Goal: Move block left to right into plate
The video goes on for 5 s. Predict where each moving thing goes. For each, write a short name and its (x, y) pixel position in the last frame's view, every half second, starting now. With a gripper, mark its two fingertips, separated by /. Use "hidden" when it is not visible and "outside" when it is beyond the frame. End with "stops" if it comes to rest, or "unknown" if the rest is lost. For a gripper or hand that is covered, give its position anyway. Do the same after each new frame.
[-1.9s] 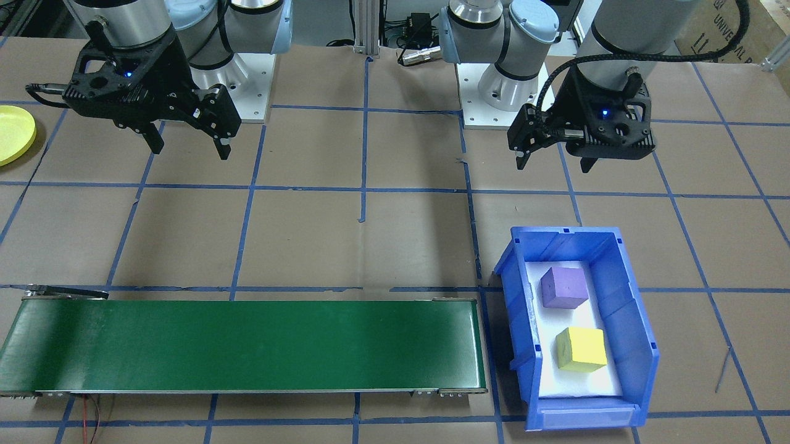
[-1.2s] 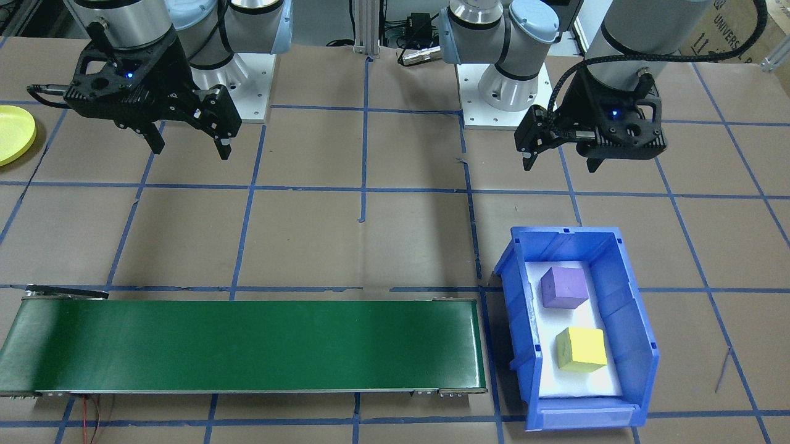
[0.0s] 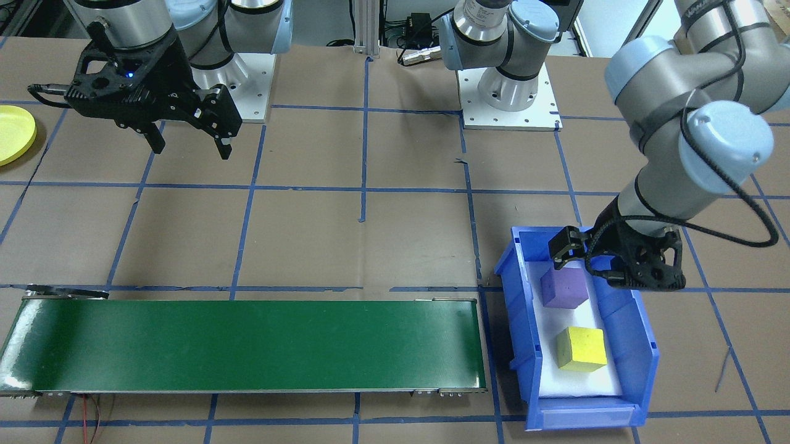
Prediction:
purple block: (564, 287) (564, 287) (564, 287) (564, 287) (564, 287) (564, 287) (564, 287) (564, 287) (548, 292) (518, 301) (488, 310)
right gripper: (557, 269)/(612, 282) (550, 276)/(603, 291) (544, 282)/(595, 298) (539, 281)/(591, 298) (538, 282)/(589, 297) (539, 282)/(588, 297) (540, 282)/(588, 297) (541, 282)/(587, 297) (527, 285)/(571, 299) (500, 291)/(542, 303) (472, 297)/(513, 306)

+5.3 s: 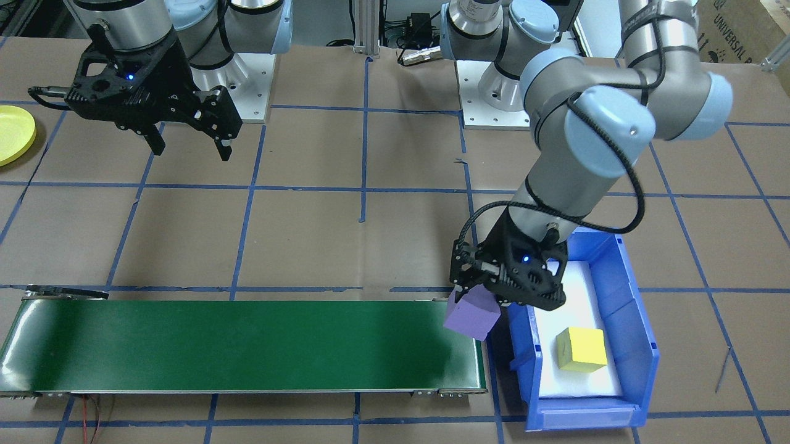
purple block: (472, 314) (449, 326) (429, 333) (418, 333) (400, 333) (383, 333) (372, 333) (341, 333) (319, 333) (300, 333) (280, 333)
yellow block: (580, 349) (580, 349) (580, 349) (580, 349) (580, 349) (580, 349) (580, 349) (582, 349) (572, 338) (548, 325) (455, 321)
left gripper: (158, 154)/(226, 160) (157, 154)/(225, 160) (156, 154)/(224, 161) (156, 154)/(223, 161) (155, 155)/(221, 162) (155, 155)/(221, 162) (155, 155)/(222, 162) (156, 155)/(222, 162) (156, 155)/(222, 162) (154, 157)/(221, 164) (144, 174)/(210, 180)
right gripper: (457, 300)/(497, 308) (448, 302)/(491, 313) (460, 306)/(508, 317) (515, 315)/(571, 323) (561, 335)/(615, 343) (574, 346)/(623, 356) (566, 348)/(611, 359) (568, 353)/(608, 358) (558, 339)/(599, 342) (535, 321)/(577, 325) (443, 314)/(482, 321)

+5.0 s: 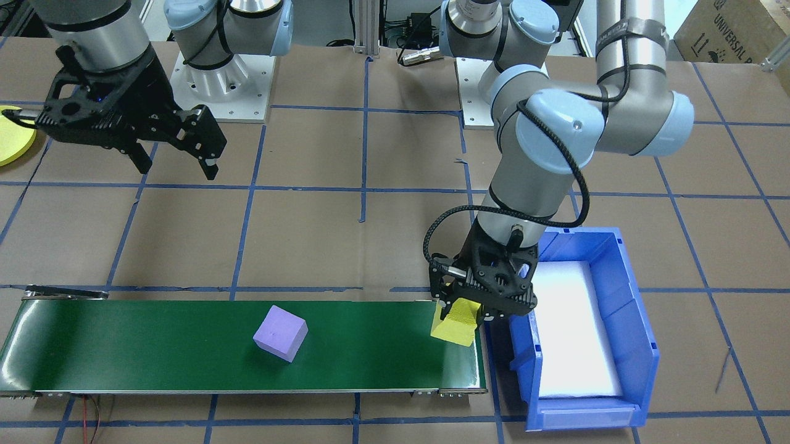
purple block: (280, 333) (259, 333) (239, 333) (219, 333) (198, 333) (178, 333) (161, 334) (139, 333) (117, 332) (84, 326) hidden
yellow block: (456, 321) (451, 332) (449, 340) (438, 342) (419, 341) (400, 340) (384, 340) (361, 340) (339, 340) (324, 340) (305, 340)
left gripper: (144, 173)/(211, 179) (111, 230)/(174, 239) (95, 256)/(157, 267) (95, 265)/(155, 276) (96, 277)/(155, 288) (99, 290)/(155, 302) (103, 304)/(153, 319) (101, 310)/(143, 329) (99, 316)/(133, 338) (73, 312)/(104, 335) outside
right gripper: (443, 313)/(483, 321) (437, 325)/(475, 334) (440, 330)/(481, 338) (466, 295)/(516, 301) (510, 225)/(570, 227) (541, 174)/(609, 174) stops

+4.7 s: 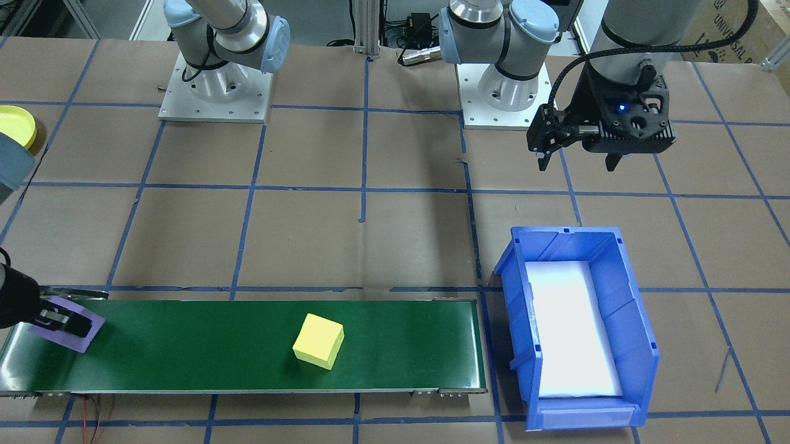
yellow block: (318, 340) (295, 340) (272, 340) (251, 340) (234, 340) (218, 340) (202, 340) (175, 341) (151, 342) (131, 342) (121, 342)
left gripper: (57, 308)/(88, 331) outside outside outside outside outside outside (67, 311)/(109, 328) (78, 315)/(117, 333) (99, 322)/(134, 344) (109, 326)/(142, 351)

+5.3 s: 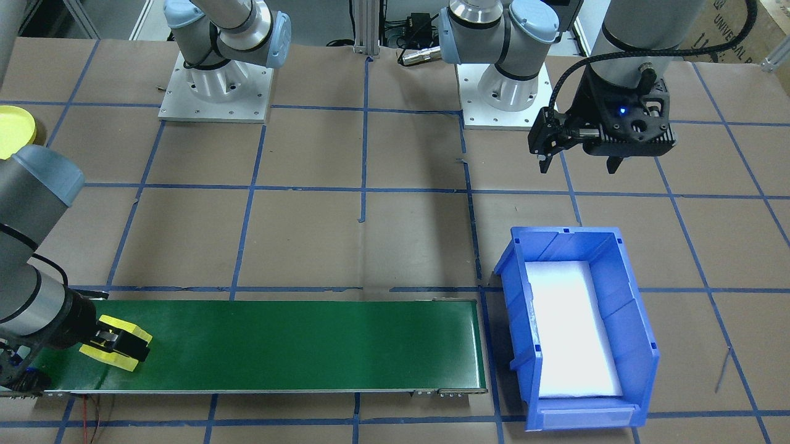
yellow block: (116, 343) (49, 295) (4, 264) hidden hidden hidden hidden (0, 131) stops
left gripper: (114, 328)/(146, 354) (45, 280)/(71, 301) (0, 248)/(22, 266) outside outside outside outside outside outside outside (98, 117)/(168, 123)

